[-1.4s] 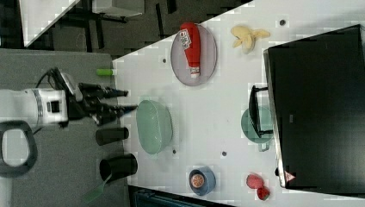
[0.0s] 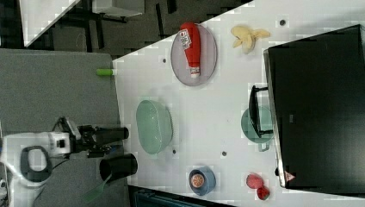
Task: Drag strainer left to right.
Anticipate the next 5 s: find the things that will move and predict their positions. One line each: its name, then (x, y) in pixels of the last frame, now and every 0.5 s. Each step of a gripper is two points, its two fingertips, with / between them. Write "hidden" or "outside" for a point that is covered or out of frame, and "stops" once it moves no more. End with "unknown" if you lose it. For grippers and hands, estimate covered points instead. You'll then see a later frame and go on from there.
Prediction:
green oval strainer: (154, 126) (154, 126) (154, 126) (154, 126) (156, 125) (160, 125) (168, 125) (177, 125) (188, 124) (199, 123) (208, 123)
robot gripper: (108, 132)/(114, 149) (129, 126)/(134, 144) (145, 121)/(149, 141) (157, 116)/(160, 140) (160, 113)/(163, 136) (164, 110)/(167, 134) (174, 110)/(176, 135) (183, 110)/(185, 137) (195, 109)/(197, 137) (208, 108)/(210, 136) (209, 109)/(212, 137)

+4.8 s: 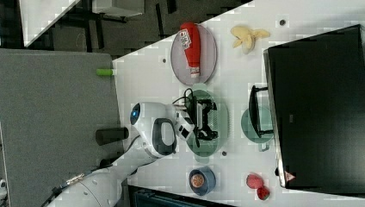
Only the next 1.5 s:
green oval strainer: (206, 123) (209, 123) (212, 123) (215, 123)
robot gripper: (216, 107)/(218, 135) (199, 113)/(203, 140) (181, 118)/(187, 145) (165, 124)/(174, 149)

